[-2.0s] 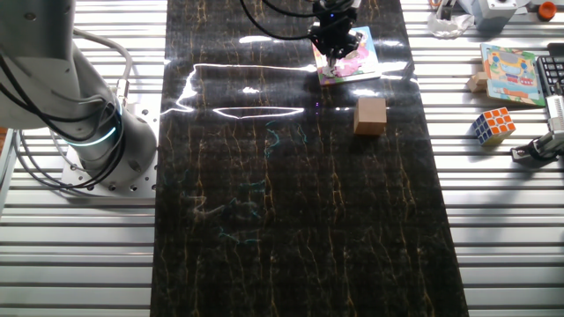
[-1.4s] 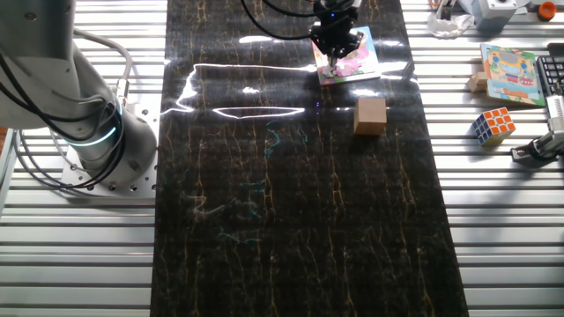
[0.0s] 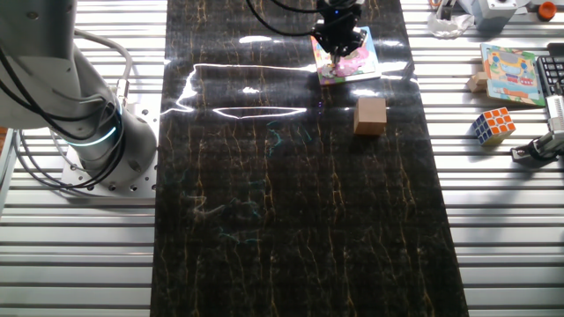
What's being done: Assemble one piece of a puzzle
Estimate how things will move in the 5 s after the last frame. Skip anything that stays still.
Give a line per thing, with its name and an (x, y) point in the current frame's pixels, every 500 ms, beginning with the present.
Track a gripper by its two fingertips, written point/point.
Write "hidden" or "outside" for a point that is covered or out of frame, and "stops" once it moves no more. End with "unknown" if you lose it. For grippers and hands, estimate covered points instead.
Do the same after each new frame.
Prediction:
gripper: (336, 64)/(336, 64) (331, 65)/(331, 65) (326, 70)/(326, 70) (322, 71)/(322, 71) stops

